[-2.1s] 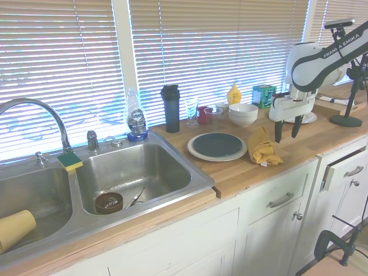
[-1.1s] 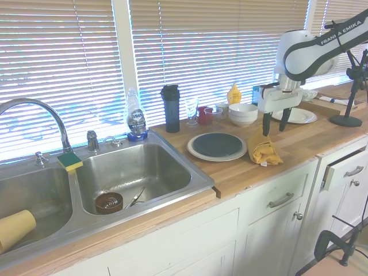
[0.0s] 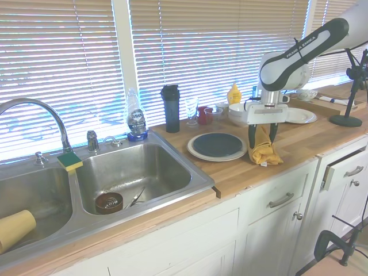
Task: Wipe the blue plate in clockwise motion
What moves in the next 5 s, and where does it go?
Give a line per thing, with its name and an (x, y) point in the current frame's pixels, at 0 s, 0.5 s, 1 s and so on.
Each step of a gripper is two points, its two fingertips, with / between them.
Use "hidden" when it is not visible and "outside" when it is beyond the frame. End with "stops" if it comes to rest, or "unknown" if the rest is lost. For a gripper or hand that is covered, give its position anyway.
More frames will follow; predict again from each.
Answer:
yellow cloth: (263, 148) (263, 148) (263, 148) (264, 148) (264, 147) (264, 141) (259, 123) (241, 110) (227, 119) (216, 127) (223, 136)
robot gripper: (252, 148)/(271, 144) (253, 149)/(269, 143) (254, 149)/(268, 142) (257, 148)/(266, 142) (258, 144)/(265, 138) (259, 135)/(265, 129) (256, 118)/(262, 111) (240, 104)/(246, 96) (224, 111)/(230, 104) (214, 119)/(220, 112) (226, 132)/(231, 125)

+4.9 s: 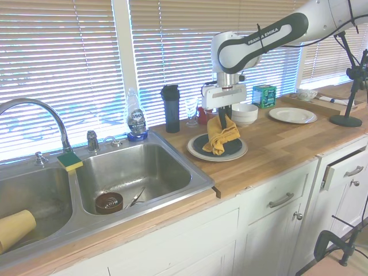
yellow cloth: (221, 134) (228, 142) (220, 141) (212, 139) (211, 139) (220, 139) (228, 140) (229, 144) (221, 147) (213, 143) (217, 138)
robot gripper: (224, 129)/(229, 123) (237, 142)/(241, 135) (229, 140)/(234, 134) (221, 139)/(226, 132) (220, 138)/(225, 131) (230, 137)/(235, 130) (239, 137)/(245, 130) (240, 143)/(245, 135) (229, 144)/(234, 137) (216, 142)/(222, 135) (224, 137)/(229, 131)

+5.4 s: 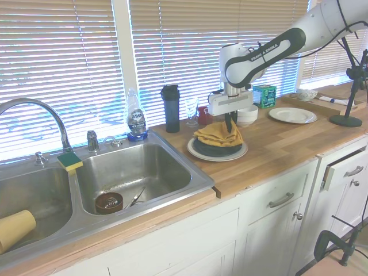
yellow cloth: (219, 135) (231, 139) (226, 146) (236, 135) (245, 125) (255, 114) (246, 115) (251, 125) (263, 135) (269, 142) (269, 142)
robot gripper: (229, 133)/(235, 127) (241, 138)/(247, 132) (233, 146)/(239, 139) (240, 131)/(246, 125) (247, 117)/(254, 110) (254, 102)/(261, 96) (246, 102)/(252, 97) (252, 117)/(259, 112) (272, 134)/(278, 128) (281, 145)/(286, 140) (281, 145)/(286, 140)

